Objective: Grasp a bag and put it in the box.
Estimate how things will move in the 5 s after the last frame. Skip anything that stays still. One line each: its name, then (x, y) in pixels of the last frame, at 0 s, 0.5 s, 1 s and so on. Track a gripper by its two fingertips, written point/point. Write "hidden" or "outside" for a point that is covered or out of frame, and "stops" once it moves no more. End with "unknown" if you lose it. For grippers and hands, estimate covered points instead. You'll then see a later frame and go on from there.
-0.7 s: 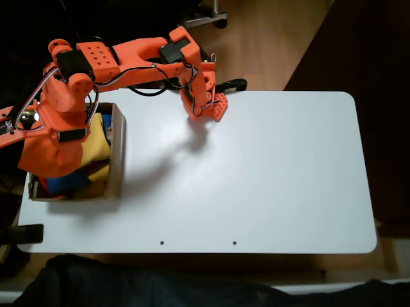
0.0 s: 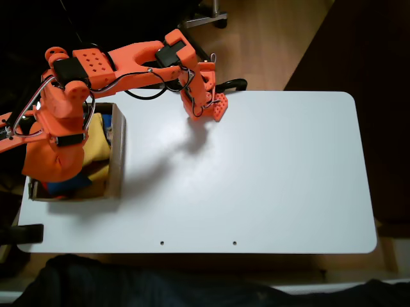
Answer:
orange bean bag: (53, 155) (68, 165) (83, 175) (87, 177) stops
gripper: (54, 156)/(60, 171) (49, 155)/(57, 180) (50, 154)/(57, 188) (45, 156)/(52, 193) (42, 159)/(46, 196) (37, 160)/(33, 197) (47, 159)/(37, 196) (74, 162)/(69, 198) (93, 163)/(92, 197) (116, 165)/(119, 195) (144, 171)/(146, 198)

